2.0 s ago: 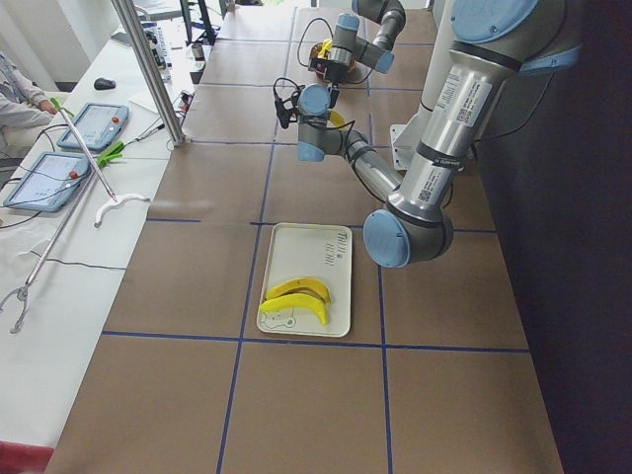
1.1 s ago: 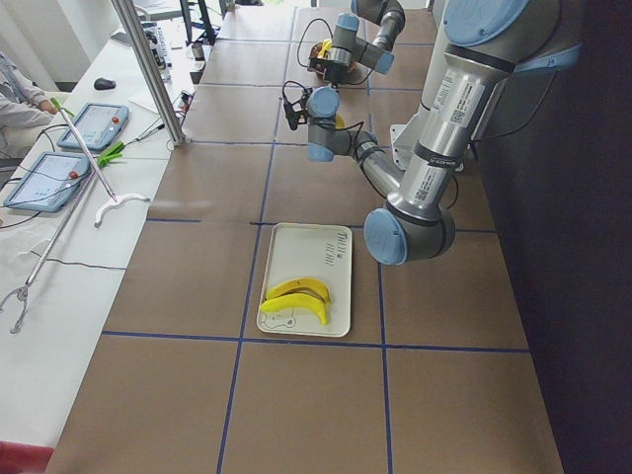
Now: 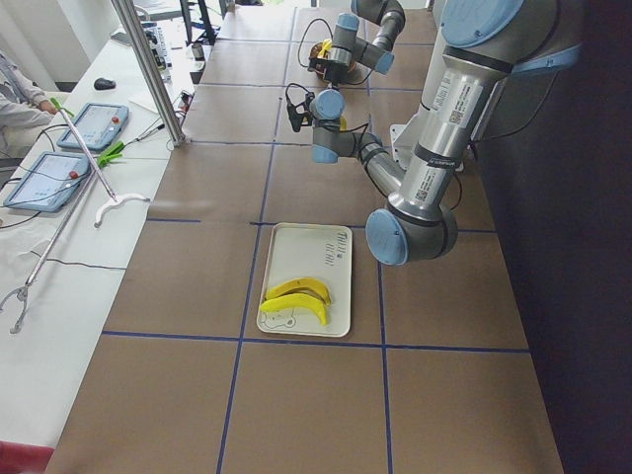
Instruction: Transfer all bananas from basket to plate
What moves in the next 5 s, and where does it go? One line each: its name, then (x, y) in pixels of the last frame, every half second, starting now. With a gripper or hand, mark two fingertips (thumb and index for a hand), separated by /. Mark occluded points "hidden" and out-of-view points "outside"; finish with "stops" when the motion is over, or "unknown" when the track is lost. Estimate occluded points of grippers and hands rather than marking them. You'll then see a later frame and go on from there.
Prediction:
yellow banana: (324, 121) hidden hidden hidden hidden (296, 268) stops
robot's left gripper: (312, 120)/(310, 112) (310, 133)/(307, 125) (306, 172)/(302, 164) (303, 228)/(298, 220) (292, 266)/(287, 259) (290, 279)/(280, 261) (289, 259)/(276, 232) (305, 224)/(297, 198) (321, 217)/(317, 191) (320, 207)/(317, 182) (321, 193)/(320, 172)
robot's right gripper: (324, 116)/(321, 116) (324, 104)/(321, 106) (322, 92)/(322, 88) (324, 89)/(324, 81) (326, 92)/(325, 84) (326, 91)/(326, 83) (324, 86)/(324, 78) (333, 71)/(329, 60) (338, 45)/(331, 34) (339, 34)/(332, 23) (340, 35)/(332, 27)

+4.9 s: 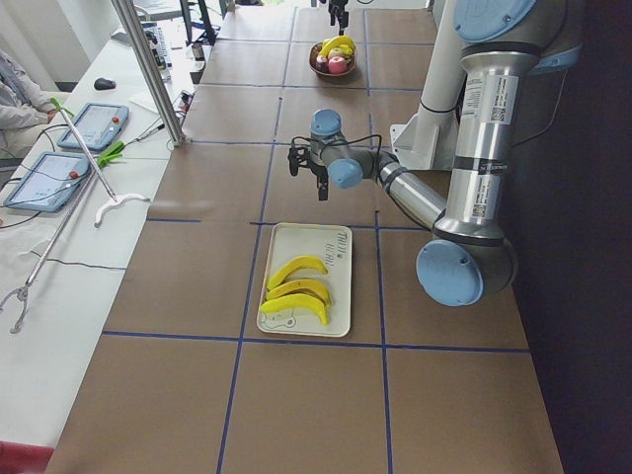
yellow banana: (337, 43) (337, 43) (337, 43) (337, 43) (337, 43) (330, 44) (322, 46) (314, 47) (310, 68) (309, 90) (315, 99)
robot's left gripper: (322, 197)/(321, 175) (322, 185)/(321, 165) (322, 184)/(321, 164) (322, 184)/(321, 164) (322, 185)/(321, 165) (322, 183)/(322, 163) (323, 181)/(322, 161) (323, 174)/(322, 153) (328, 150)/(324, 128) (331, 131)/(323, 109) (334, 117)/(325, 94)
robot's right gripper: (340, 34)/(332, 25) (341, 35)/(334, 28) (339, 38)/(336, 31) (339, 40)/(336, 34) (342, 44)/(339, 39) (343, 46)/(341, 43) (339, 41)/(337, 39) (324, 41)/(322, 40) (316, 71)/(314, 71) (318, 93)/(316, 93) (326, 105)/(324, 105)

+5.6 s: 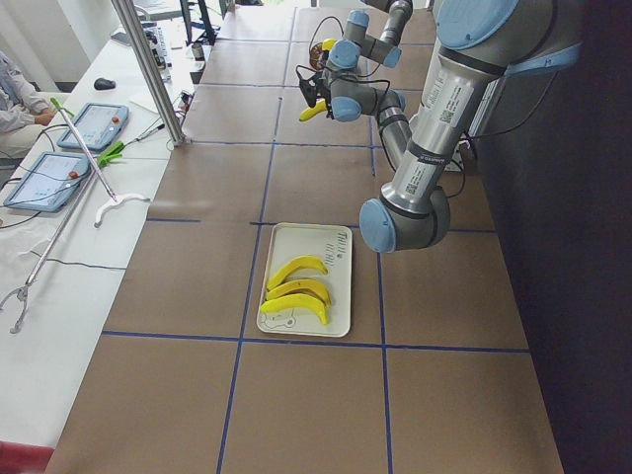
yellow banana: (323, 109) (324, 110) (325, 111) (326, 111) (325, 111) (325, 110) (325, 111) (326, 113) (324, 135) (322, 157) (314, 182)
human hand on the left: (47, 115)/(51, 119) outside outside outside outside (6, 35)/(2, 25) (4, 40)/(1, 30) (2, 47)/(0, 38) (24, 77)/(23, 74) (46, 107)/(47, 109) (50, 115)/(53, 119)
robot's left gripper: (328, 115)/(317, 93) (327, 118)/(316, 97) (327, 117)/(316, 96) (326, 116)/(316, 100) (325, 117)/(317, 104) (325, 117)/(317, 105) (324, 115)/(318, 107) (323, 119)/(318, 111) (321, 139)/(317, 131) (316, 168)/(312, 161) (303, 195)/(299, 188)
robot's right gripper: (333, 108)/(331, 109) (334, 108)/(332, 110) (336, 110)/(334, 112) (337, 110)/(335, 112) (337, 110)/(335, 112) (337, 111)/(335, 112) (337, 108)/(334, 110) (335, 99)/(332, 101) (321, 83)/(322, 82) (319, 80)/(318, 74) (321, 66)/(317, 57)

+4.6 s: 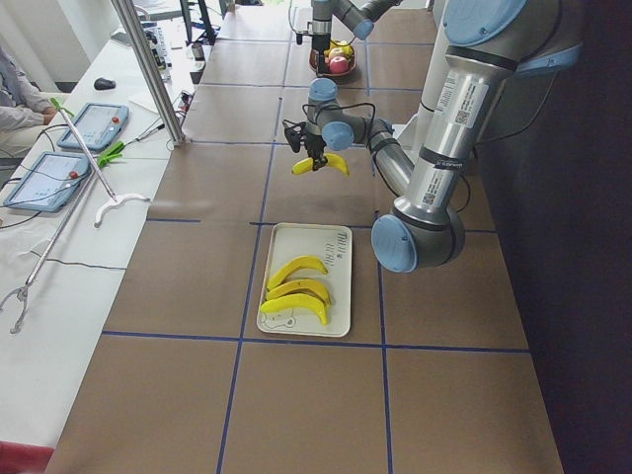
yellow banana: (321, 163) (311, 189) (302, 215) (302, 234) (302, 253) (302, 257) (302, 257) (302, 257) (302, 257) hidden hidden
robot's left gripper: (313, 175)/(309, 168) (302, 202)/(297, 195) (296, 226)/(291, 218) (294, 245)/(290, 237) (298, 259)/(294, 251) (295, 262)/(288, 241) (279, 285)/(285, 261) (266, 320)/(282, 292) (276, 334)/(289, 301) (286, 339)/(296, 305) (293, 341)/(302, 306)
robot's right gripper: (319, 77)/(317, 70) (322, 63)/(317, 54) (323, 61)/(318, 52) (323, 60)/(318, 51) (324, 60)/(318, 51) (323, 60)/(318, 51) (323, 47)/(316, 38) (323, 23)/(315, 14) (325, 9)/(317, 2) (329, 3)/outside (329, 1)/outside

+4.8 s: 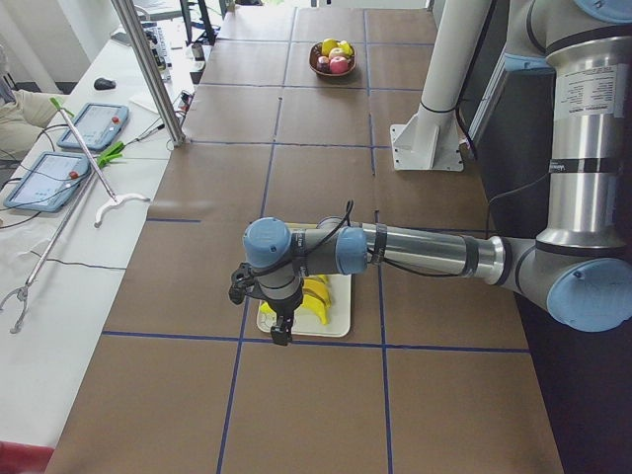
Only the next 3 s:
human hand on the left: outside outside (13, 53)/(11, 46) (31, 91)/(34, 92) (42, 117)/(48, 123) stops
robot's left gripper: (289, 339)/(299, 304) (296, 345)/(305, 310) stops

